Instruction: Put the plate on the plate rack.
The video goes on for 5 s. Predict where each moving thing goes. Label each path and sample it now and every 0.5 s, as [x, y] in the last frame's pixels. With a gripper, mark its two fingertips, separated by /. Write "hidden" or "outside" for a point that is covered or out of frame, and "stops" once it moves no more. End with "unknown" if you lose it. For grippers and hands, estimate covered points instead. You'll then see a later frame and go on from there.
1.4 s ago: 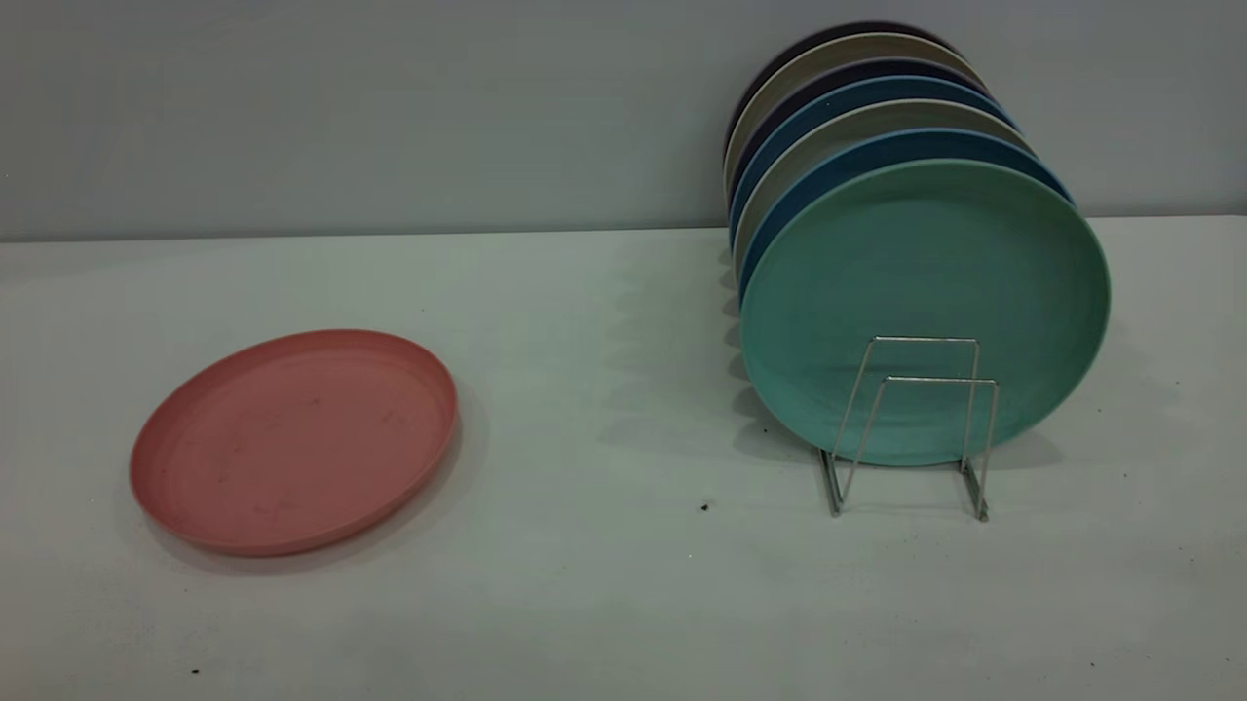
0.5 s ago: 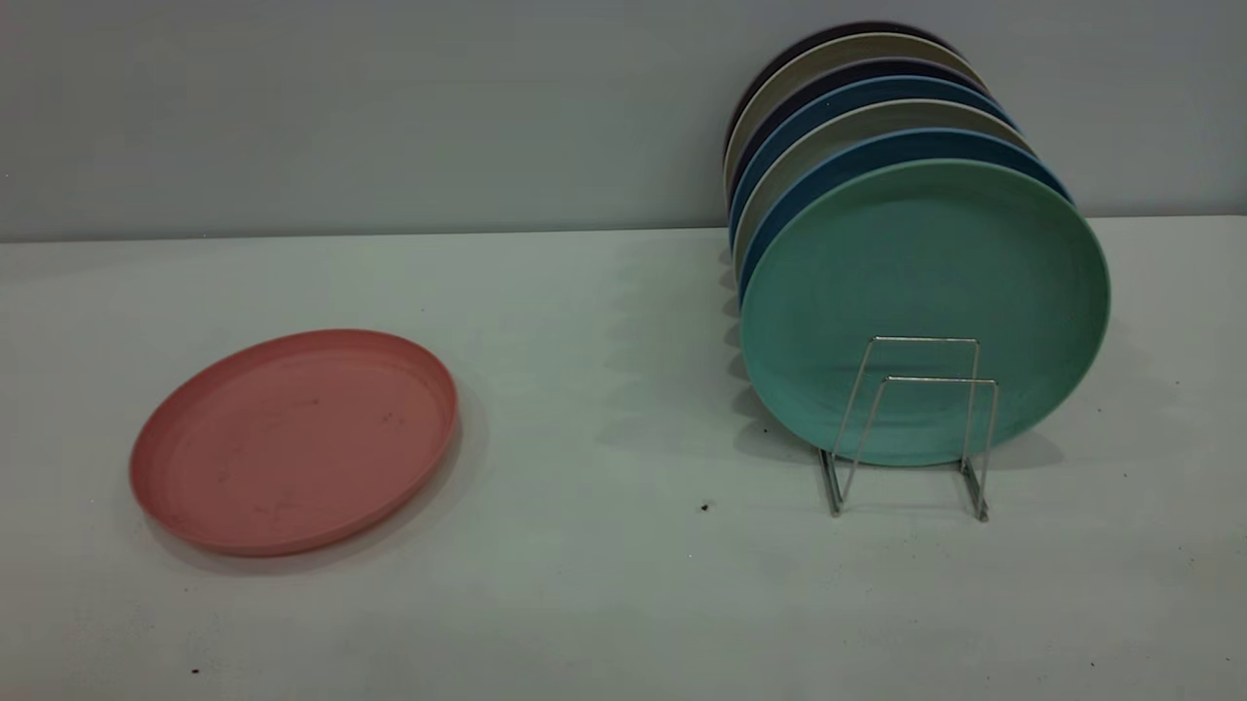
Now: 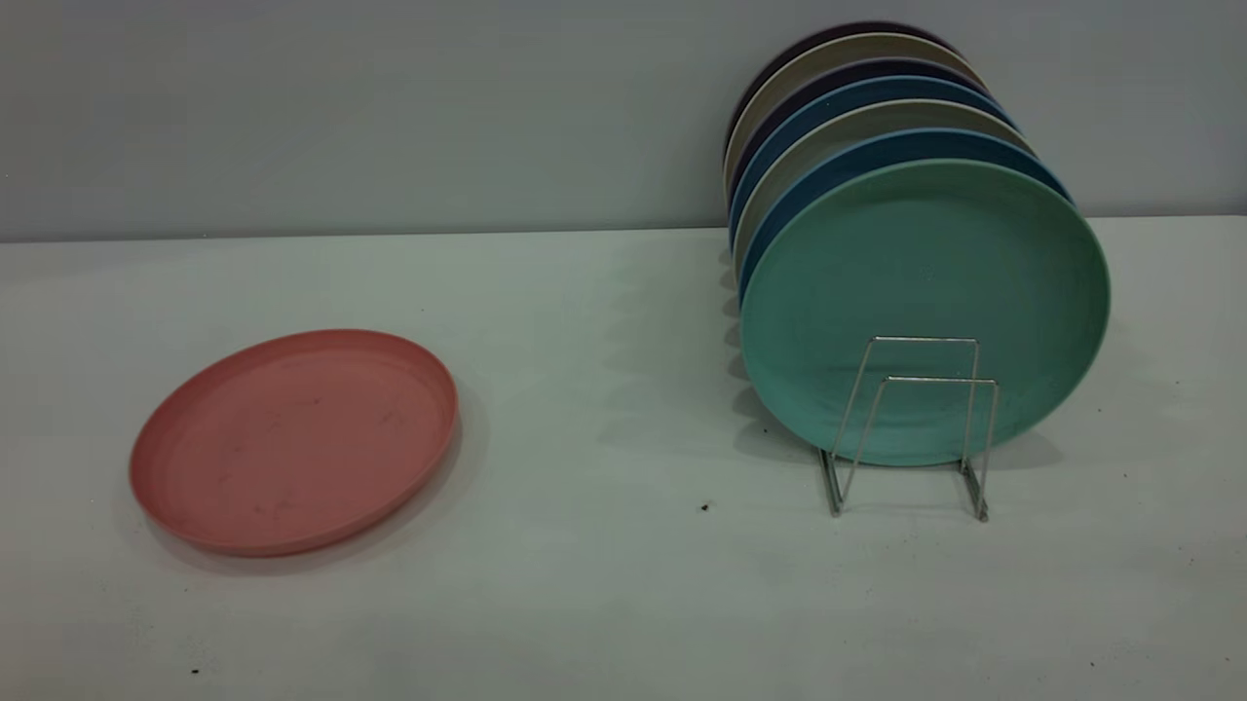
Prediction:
pink plate: [294, 442] [294, 442] [294, 442] [294, 442] [294, 442] [294, 442] [294, 442] [287, 442] [288, 453] [326, 433] [364, 452]
robot's left gripper: outside outside outside outside outside/[67, 398] [74, 422]/[138, 428] [113, 442]/[173, 447] [148, 454]/[186, 457] [158, 445]/[176, 447] [206, 356]/[209, 357] [281, 332]/[282, 333]
robot's right gripper: outside outside outside outside [1141, 231]/[1212, 217] [1045, 251]/[1107, 241] [1042, 229]/[1105, 219] [1040, 224]/[1104, 215] [1040, 226]/[1103, 217] [1029, 248]/[1086, 233] [954, 267]/[1000, 250]

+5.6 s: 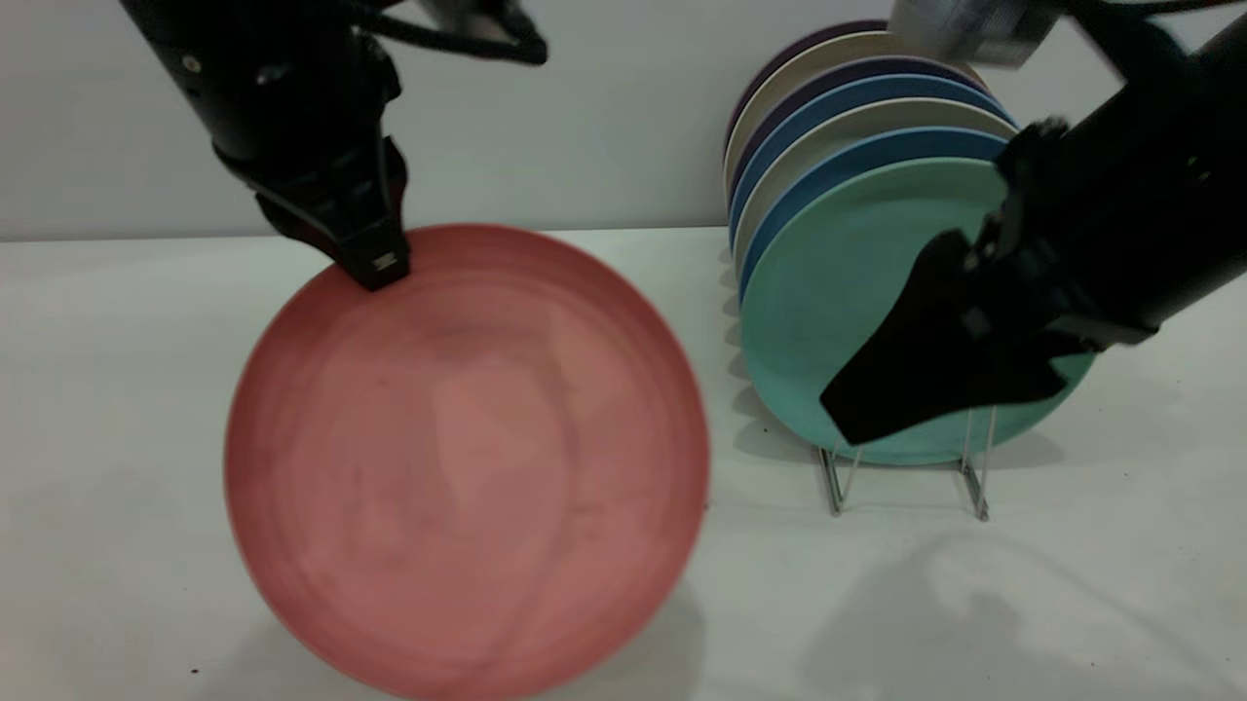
pink plate: [468, 461] [516, 453] [514, 452] [497, 448] [532, 446] [535, 451] [539, 456] [542, 464] [545, 482] [546, 487] [558, 488]
robot's left gripper: [387, 266]/[388, 267] [438, 210]/[439, 212] [422, 228]/[422, 229] [412, 222]/[412, 224] [438, 220]/[439, 222] [443, 219]/[444, 222] [461, 229]/[462, 231] [450, 245]/[450, 247] [468, 262]/[469, 263] [482, 264]/[483, 265] [492, 265]/[493, 267]
robot's right gripper: [846, 418]/[895, 388] [832, 409]/[898, 382] [825, 410]/[891, 383] [854, 261]/[918, 257] [808, 305]/[869, 314] [752, 328]/[813, 326] [788, 320]/[849, 316] [789, 225]/[847, 233] [778, 221]/[828, 235] [718, 383]/[772, 381] [695, 403]/[751, 402]

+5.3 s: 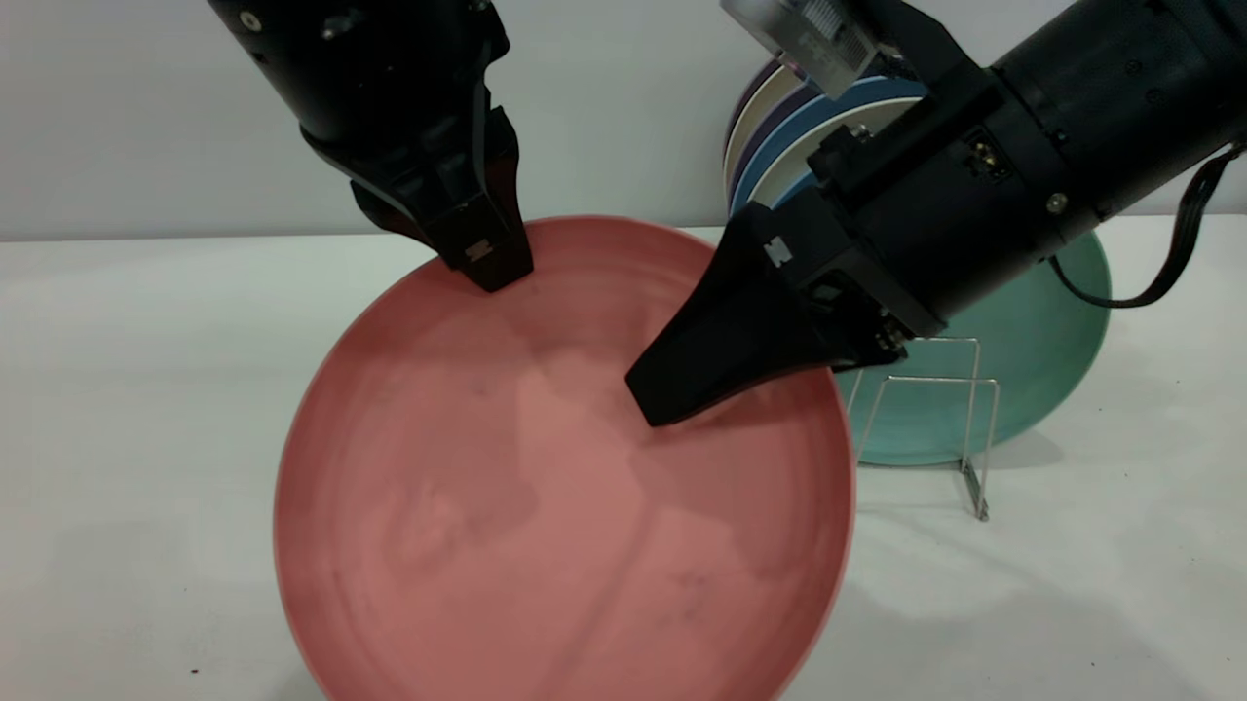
pink plate: [565, 489] [570, 506] [575, 524] [704, 431] [834, 338] [963, 245] [977, 193] [968, 217] [959, 241] [950, 289] [932, 329]
robot's left gripper: [510, 265]/[511, 268] [517, 264]/[519, 268] [506, 264]/[527, 296] [259, 174]/[337, 256] [80, 186]/[141, 211] [123, 255]/[170, 259] [152, 273]/[199, 274] [159, 272]/[206, 273] stops
robot's right gripper: [641, 392]/[695, 391] [666, 413]/[679, 412] [681, 433]/[691, 431] [746, 453]/[755, 447] [907, 287]/[915, 276] [995, 133]/[1001, 120] [1009, 44]/[1014, 27] [976, 91]/[979, 74] [984, 139]/[986, 123] [959, 222]/[961, 207] [941, 261]/[955, 210]

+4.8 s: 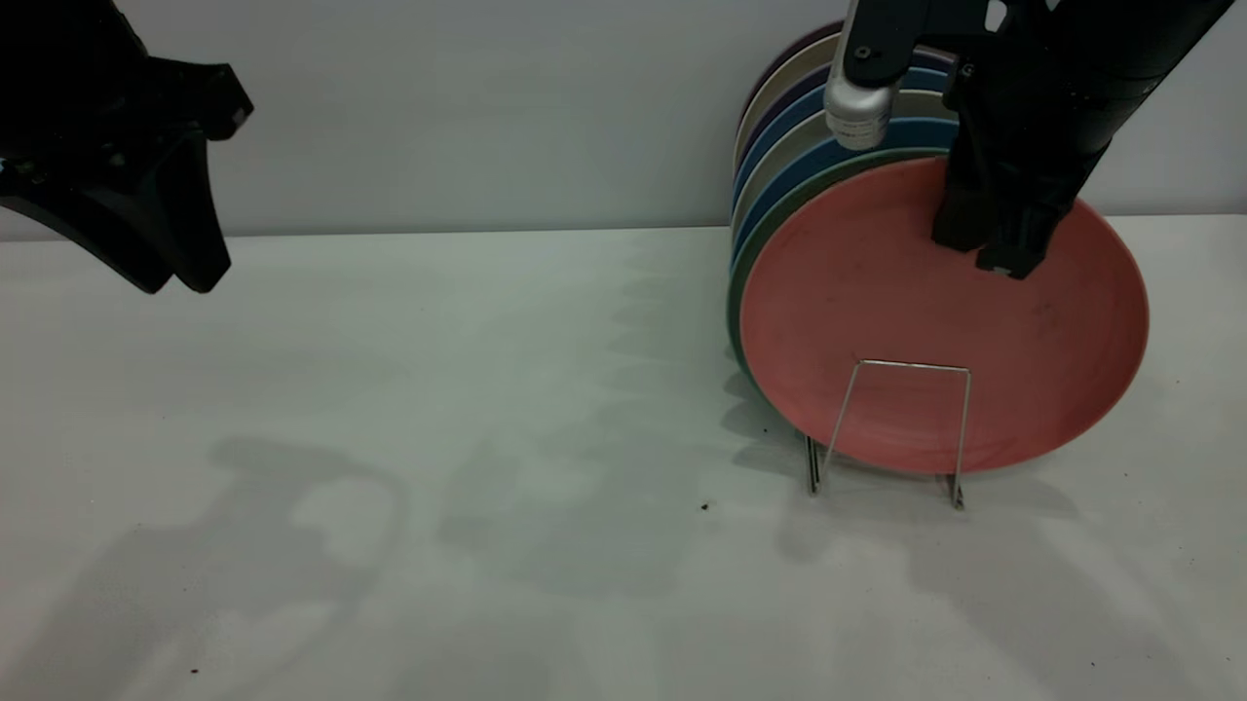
pink plate: [945, 315] [920, 343] stops
robot's left gripper: [163, 272]/[210, 272] [169, 272]/[215, 271] [136, 268]/[182, 272] outside/[21, 48] outside outside outside outside stops
robot's right gripper: [953, 235]/[958, 213] [936, 260]/[957, 204] [930, 185]/[967, 138] [950, 43]/[1005, 18] outside outside outside outside outside outside outside

